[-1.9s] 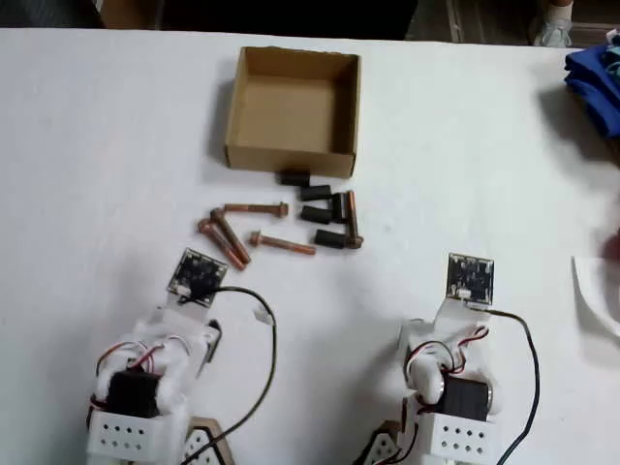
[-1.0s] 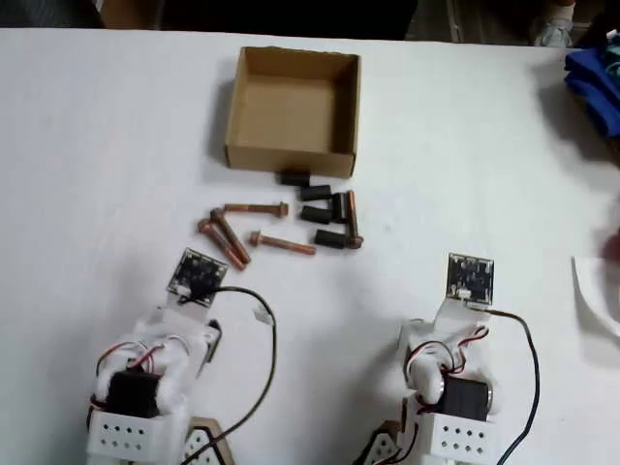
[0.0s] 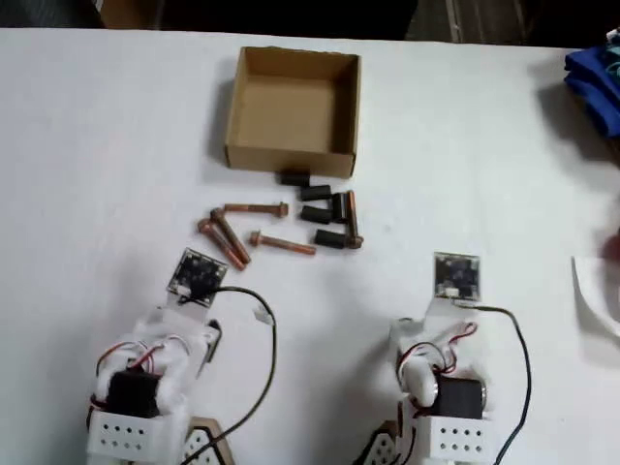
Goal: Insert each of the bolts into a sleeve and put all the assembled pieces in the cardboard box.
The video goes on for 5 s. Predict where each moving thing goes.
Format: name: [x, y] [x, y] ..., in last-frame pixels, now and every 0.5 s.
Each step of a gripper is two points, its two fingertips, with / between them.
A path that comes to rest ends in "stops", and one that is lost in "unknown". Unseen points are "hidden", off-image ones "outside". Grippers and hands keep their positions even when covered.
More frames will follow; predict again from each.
left gripper: [204, 314]/[213, 321] [204, 314]/[213, 321] [204, 314]/[213, 321] [204, 314]/[213, 321] [204, 314]/[213, 321] [204, 314]/[213, 321] [201, 310]/[210, 316] [184, 289]/[194, 294] [166, 265]/[176, 268] [162, 260]/[171, 262] [162, 260]/[171, 262]
right gripper: [409, 319]/[419, 319] [385, 291]/[396, 289] [361, 263]/[373, 260] [352, 261]/[369, 244] [340, 260]/[361, 236] [333, 256]/[354, 231] [328, 252]/[348, 227] [330, 246]/[349, 221] [331, 246]/[349, 221] [328, 253]/[346, 228] [326, 263]/[344, 237]

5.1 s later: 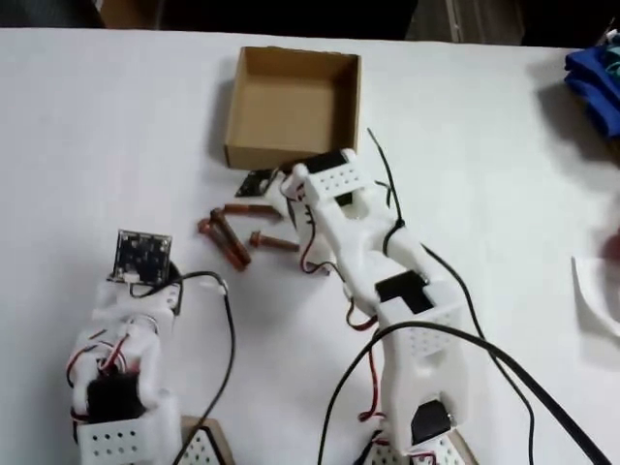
left gripper: [162, 260]/[171, 262] [162, 260]/[171, 262] [162, 260]/[171, 262] [163, 261]/[173, 263] [164, 262]/[173, 264] [166, 267]/[175, 270] [172, 256]/[184, 259] [183, 249]/[206, 252] [194, 243]/[229, 245] [198, 248]/[242, 248] [193, 268]/[242, 264]
right gripper: [325, 265]/[343, 238] [324, 267]/[340, 239] [325, 262]/[339, 234] [321, 261]/[332, 236] [328, 259]/[333, 239] [326, 249]/[330, 230] [345, 241]/[357, 227] [364, 241]/[378, 230] [382, 240]/[399, 233] [393, 240]/[412, 235] [393, 240]/[412, 235]

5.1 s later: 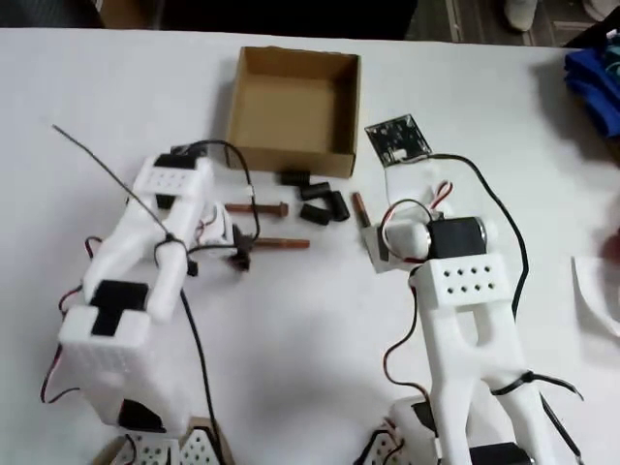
copper bolt: [221, 244] [221, 244] [221, 245] [220, 246] [220, 246] [220, 246] [220, 246] [220, 246] [221, 241] [224, 232] [227, 222]
left gripper: [193, 271]/[242, 266] [193, 263]/[222, 263] [195, 255]/[219, 255] [198, 247]/[231, 242] [204, 244]/[234, 239] [206, 241]/[235, 237] [206, 240]/[230, 237] [206, 239]/[224, 237] [208, 231]/[224, 229] [214, 218]/[229, 217] [218, 204]/[233, 203]

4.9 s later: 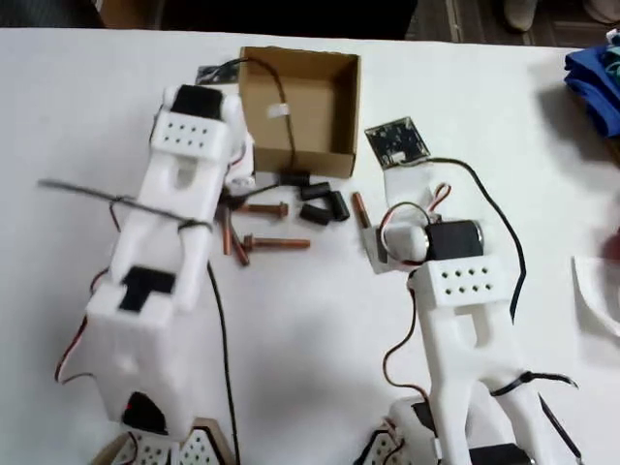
copper bolt: [227, 224] [227, 208] [216, 167] [265, 149] [330, 139] [379, 135] [368, 157] [384, 157] [386, 164] [380, 175] [381, 188]
left gripper: [219, 206]/[233, 205] [216, 192]/[231, 191] [205, 162]/[225, 162] [255, 144]/[277, 146] [321, 131]/[345, 134] [371, 125]/[395, 130] [360, 145]/[382, 154] [377, 145]/[399, 155] [379, 153]/[401, 163] [373, 165]/[395, 175] [372, 176]/[393, 188]
right gripper: [392, 241]/[411, 236] [391, 247]/[409, 242] [383, 239]/[403, 235] [378, 225]/[397, 221] [373, 210]/[393, 205] [369, 198]/[390, 193] [371, 201]/[391, 196] stops

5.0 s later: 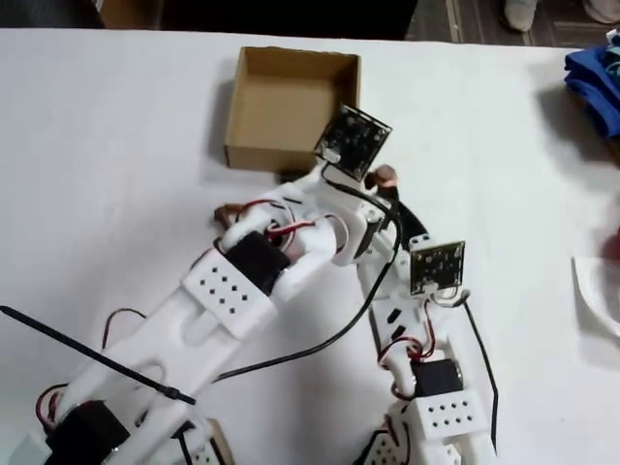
black sleeve: hidden hidden [376, 217] [362, 202] hidden hidden hidden hidden hidden hidden hidden
copper bolt: [381, 188] hidden [376, 215] [361, 195] [352, 165] [341, 137] [336, 129] stops
left gripper: [372, 176]/[393, 188] [346, 152]/[383, 165] [242, 116]/[285, 121] [159, 205]/[199, 208] [162, 221]/[200, 224] [164, 229]/[201, 231] [164, 231]/[201, 232] [164, 231]/[201, 232] [164, 234]/[202, 236] stops
right gripper: [371, 203]/[391, 199] [371, 207]/[393, 202] [366, 212]/[389, 209] [351, 190]/[374, 187] [344, 149]/[364, 146] [333, 123]/[353, 119] [327, 120]/[348, 116] [327, 116]/[350, 112] [326, 121]/[353, 117] [325, 132]/[355, 126] [325, 136]/[355, 130]

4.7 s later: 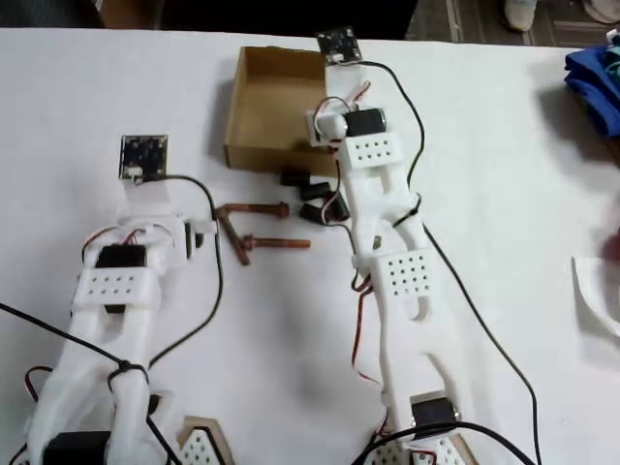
right gripper: [325, 136]/[355, 130] [325, 136]/[355, 130] [326, 135]/[356, 129] [343, 130]/[373, 125] [365, 139]/[391, 130] [323, 198]/[345, 183] [313, 218]/[333, 197] [313, 222]/[332, 200] [312, 224]/[330, 202] [311, 225]/[327, 205] [310, 225]/[325, 206]

